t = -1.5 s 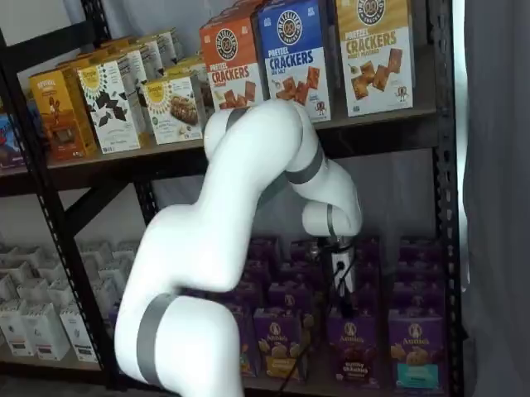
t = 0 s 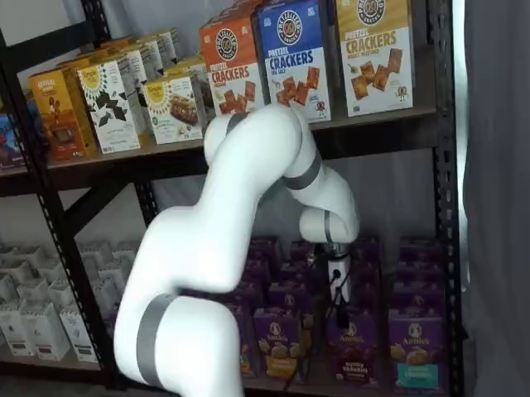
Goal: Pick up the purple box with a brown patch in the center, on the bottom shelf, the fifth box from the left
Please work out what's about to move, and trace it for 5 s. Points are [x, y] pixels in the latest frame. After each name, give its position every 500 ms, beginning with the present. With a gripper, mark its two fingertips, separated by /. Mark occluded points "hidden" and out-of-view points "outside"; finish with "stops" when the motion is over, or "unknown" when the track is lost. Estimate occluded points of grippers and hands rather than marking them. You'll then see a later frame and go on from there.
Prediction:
purple Bunny Grahams box: [354, 347] [354, 347] [354, 347] [354, 347] [353, 346] [352, 345] [349, 347] [340, 353] [322, 363] [306, 377] [290, 386]
gripper: [343, 323]/[346, 299] [347, 328]/[350, 305] [350, 335]/[352, 312] [349, 334]/[351, 316] [350, 332]/[351, 319] [350, 330]/[350, 323] [346, 329]/[347, 322] [338, 331]/[339, 323] [322, 340]/[323, 331] [304, 356]/[306, 346] [288, 363]/[290, 353]

